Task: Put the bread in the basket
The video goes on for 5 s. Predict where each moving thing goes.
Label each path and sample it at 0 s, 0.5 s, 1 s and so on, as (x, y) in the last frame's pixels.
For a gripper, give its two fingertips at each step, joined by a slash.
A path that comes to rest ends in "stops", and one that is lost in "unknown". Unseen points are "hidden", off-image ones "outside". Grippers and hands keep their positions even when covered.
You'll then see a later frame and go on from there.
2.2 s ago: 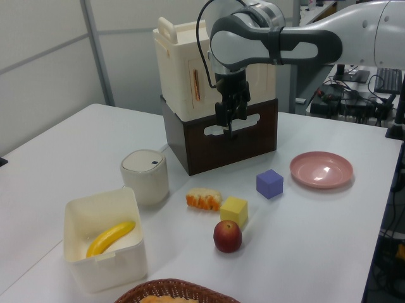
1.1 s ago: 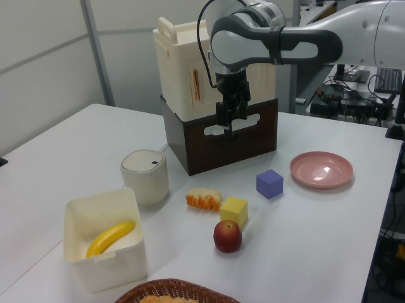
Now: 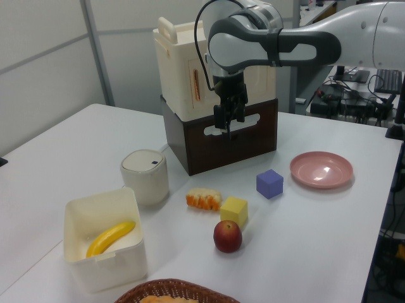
orange-crusted bread piece: (204, 199) (204, 199) (204, 199) (204, 199) (204, 199) (201, 198) (191, 194) (177, 207) (158, 240) hidden hidden
gripper: (240, 123)/(227, 139) (240, 143)/(228, 160) (226, 154)/(213, 171) (213, 173)/(200, 190) (211, 191)/(204, 201) (207, 197)/(206, 198) (196, 183)/(195, 185) (182, 198)/(181, 199) (159, 246)/(159, 248) (154, 277)/(152, 294) (163, 218)/(154, 249)

